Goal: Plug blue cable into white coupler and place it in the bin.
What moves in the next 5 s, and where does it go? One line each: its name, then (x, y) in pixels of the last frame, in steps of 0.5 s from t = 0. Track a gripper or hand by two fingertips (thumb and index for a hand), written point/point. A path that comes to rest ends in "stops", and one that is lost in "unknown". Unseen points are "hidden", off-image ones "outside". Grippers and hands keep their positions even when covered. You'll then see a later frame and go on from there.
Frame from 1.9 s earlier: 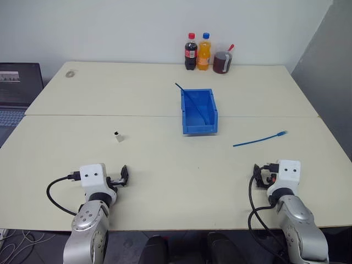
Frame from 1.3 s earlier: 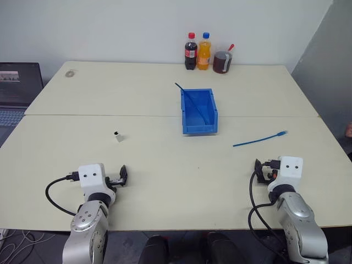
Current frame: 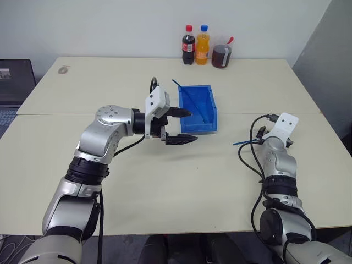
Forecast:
blue ethernet cable: (261, 140) (263, 141) (264, 154) (205, 156) (190, 158) stops
left gripper: (193, 114)/(199, 138) (190, 119)/(194, 144) (155, 149)/(162, 172) (136, 181)/(157, 194) (129, 192)/(156, 198) (127, 188)/(155, 193) (128, 182)/(154, 190) (129, 176)/(153, 186) (141, 153)/(150, 174) (162, 151)/(164, 169) (164, 158)/(165, 162)
right gripper: (265, 126)/(285, 135) (269, 132)/(276, 135) (248, 141)/(251, 139) (186, 153)/(187, 151) (174, 166)/(175, 156) (173, 166)/(176, 151) (171, 155)/(178, 139) (169, 144)/(180, 128) (201, 167)/(207, 146) (213, 169)/(224, 150) (216, 166)/(229, 148)
human hand: outside outside (349, 121)/(350, 124) outside outside outside outside (348, 128)/(350, 131) outside outside outside

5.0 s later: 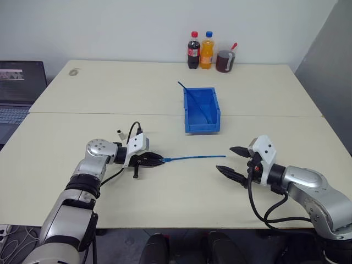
blue ethernet cable: (193, 157) (211, 121) (221, 122) (227, 127) (230, 122) (234, 117) (241, 116) (242, 116) (244, 116) (241, 112) (238, 108)
white coupler: (118, 137) hidden hidden (118, 137) (118, 137) (118, 137) (118, 137) (118, 137) (118, 137) (133, 139) (152, 141)
left gripper: (164, 158)/(165, 162) (174, 142)/(176, 145) (184, 148)/(185, 151) (188, 155)/(189, 158) (177, 151)/(180, 156) (167, 147)/(172, 154) (126, 151)/(144, 157) (122, 139)/(138, 149) (119, 128)/(133, 140) (136, 133)/(145, 143) (157, 140)/(159, 146)
right gripper: (216, 166)/(229, 148) (206, 162)/(217, 150) (196, 160)/(202, 152) (191, 156)/(192, 150) (195, 147)/(196, 142) (199, 138)/(199, 135) (205, 135)/(206, 132) (206, 135)/(207, 132) (207, 135)/(208, 132) (204, 134)/(205, 131) (201, 133)/(202, 130)
human hand: outside (318, 109)/(321, 116) (322, 115)/(325, 121) (325, 119)/(328, 125) (325, 119)/(328, 123) (326, 118)/(328, 122) (329, 120)/(333, 124) (331, 121)/(335, 128) (332, 123)/(338, 131) outside outside

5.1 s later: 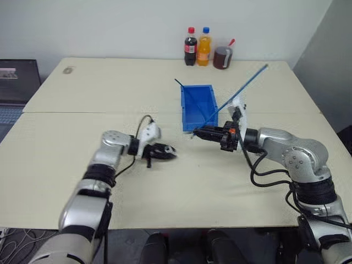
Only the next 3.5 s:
blue ethernet cable: (227, 102) (208, 118) (198, 124) (194, 126) (182, 132) (184, 133) (213, 120) (218, 88)
white coupler: (170, 150) (179, 163) (181, 163) (180, 163) (179, 163) (179, 164) (191, 155) (196, 116)
left gripper: (175, 150)/(177, 156) (186, 163)/(186, 170) (187, 163)/(188, 170) (187, 163)/(187, 170) (186, 163)/(186, 170) (186, 164)/(186, 172) (173, 145)/(177, 163) (155, 117)/(175, 128)
right gripper: (193, 133)/(195, 129) (184, 153)/(185, 148) (178, 158)/(179, 153) (178, 158)/(179, 153) (175, 160)/(176, 155) (175, 162)/(176, 157) (193, 149)/(194, 145) (202, 102)/(204, 99)

